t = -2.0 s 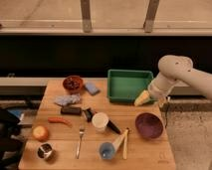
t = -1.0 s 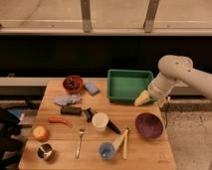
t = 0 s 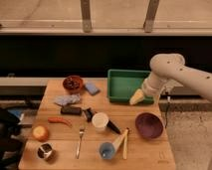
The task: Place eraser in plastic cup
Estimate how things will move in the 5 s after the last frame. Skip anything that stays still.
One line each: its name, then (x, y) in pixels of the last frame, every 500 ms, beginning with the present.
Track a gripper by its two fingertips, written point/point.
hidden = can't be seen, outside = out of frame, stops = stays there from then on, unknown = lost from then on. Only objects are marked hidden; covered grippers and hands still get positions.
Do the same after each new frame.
robot's right gripper: (134, 103)/(155, 102) (122, 99)/(141, 91) (103, 96)/(118, 84) (98, 96)/(112, 83) (94, 98)/(106, 83) (76, 102)/(85, 85) (63, 109)/(68, 92) (60, 113)/(63, 96) (59, 117)/(62, 101) (63, 117)/(66, 102) (66, 118)/(69, 103)

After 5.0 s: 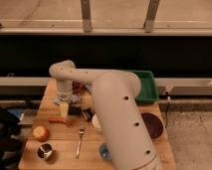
robot's right gripper: (66, 118)/(69, 103) (68, 120)/(71, 105) (65, 119)/(67, 105) (63, 119)/(66, 105) (65, 118)/(68, 103) (67, 119)/(70, 103) (68, 118)/(71, 103) (67, 118)/(71, 103) (67, 119)/(71, 105) (69, 114)/(70, 109) (69, 112)/(69, 110)

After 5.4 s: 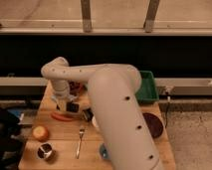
black rectangular eraser: (68, 107) (71, 101) (76, 96) (77, 94) (74, 95) (73, 97) (79, 101) (85, 106) (94, 114) (98, 120) (99, 121)
robot's right gripper: (67, 106)/(68, 104) (70, 99)/(70, 97) (74, 94)/(75, 92) (79, 91)/(80, 89) (76, 92)/(76, 90) (72, 96)/(72, 94) (77, 99)/(78, 97) (85, 103)/(85, 101) (93, 111)/(94, 108) (98, 117)/(99, 115) (97, 117)/(99, 115)

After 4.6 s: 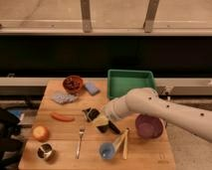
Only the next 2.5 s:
black rectangular eraser: (98, 121) (99, 121) (99, 122) (102, 125) (103, 131) (104, 135)
robot's right gripper: (98, 117)/(99, 115) (97, 117)/(99, 115) (98, 119)/(100, 116) (101, 122)/(102, 119) (102, 128)/(104, 125) (104, 133)/(105, 130)

